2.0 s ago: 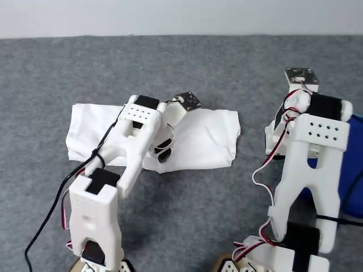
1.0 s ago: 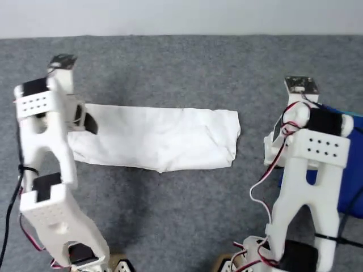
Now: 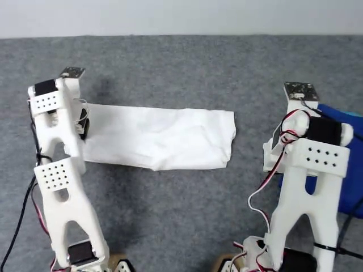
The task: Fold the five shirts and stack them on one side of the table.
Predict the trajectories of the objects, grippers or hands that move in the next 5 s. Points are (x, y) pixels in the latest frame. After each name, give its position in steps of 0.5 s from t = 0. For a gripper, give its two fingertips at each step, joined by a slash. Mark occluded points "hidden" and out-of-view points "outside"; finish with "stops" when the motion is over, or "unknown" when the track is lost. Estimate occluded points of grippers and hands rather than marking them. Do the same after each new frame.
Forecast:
white shirt: (151, 138) (161, 137) (185, 137) (191, 138) (191, 138) (191, 138) (191, 138) (187, 141) stops
left gripper: (73, 134)/(78, 134) (105, 124)/(110, 125) (164, 126)/(168, 128) (200, 132)/(205, 135) (213, 122)/(224, 130) (171, 117)/(180, 122) (145, 147)/(153, 151) (139, 158)/(145, 162) (119, 146)/(126, 148) (58, 141)/(64, 142) (38, 144)/(44, 145)
right gripper: (282, 169)/(275, 169) (282, 169)/(275, 169) (282, 169)/(275, 169) (282, 169)/(275, 169) (282, 169)/(275, 169) (282, 169)/(275, 169) (282, 169)/(275, 169) (282, 169)/(275, 169) (267, 161)/(259, 160) (228, 153)/(216, 152) (219, 146)/(206, 146)

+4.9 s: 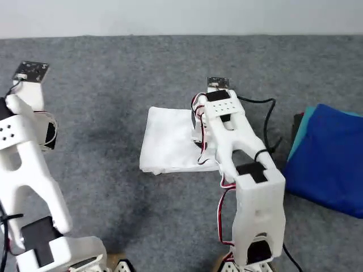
white shirt: (187, 141) (194, 139) (214, 130) (222, 127) (222, 127) (223, 126) (225, 123) (235, 124) (272, 120) (302, 124) (318, 136)
right gripper: (218, 147)/(204, 147) (223, 141)/(217, 142) (238, 122)/(233, 125) (249, 107)/(238, 115) (242, 120)/(226, 122) (238, 127)/(221, 125) (236, 125)/(226, 123) (243, 121)/(236, 119) (279, 117)/(272, 116) (309, 120)/(302, 119) (326, 127)/(320, 125)

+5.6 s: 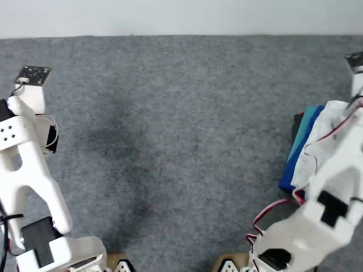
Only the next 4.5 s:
left gripper: (40, 148)/(46, 149) (45, 145)/(50, 147) (54, 143)/(60, 144) (65, 148)/(70, 149) (77, 158)/(83, 159) (89, 169)/(95, 168) (96, 176)/(102, 176) (97, 185)/(103, 184) (99, 190)/(104, 189) (99, 190)/(104, 189)
right gripper: (347, 135)/(340, 134) (352, 149)/(345, 147) (362, 153)/(356, 150) (343, 142)/(333, 140) (297, 149)/(288, 148) (250, 157)/(242, 156) (231, 159)/(223, 157) (232, 164)/(224, 162) (234, 180)/(227, 178) (234, 193)/(227, 192)

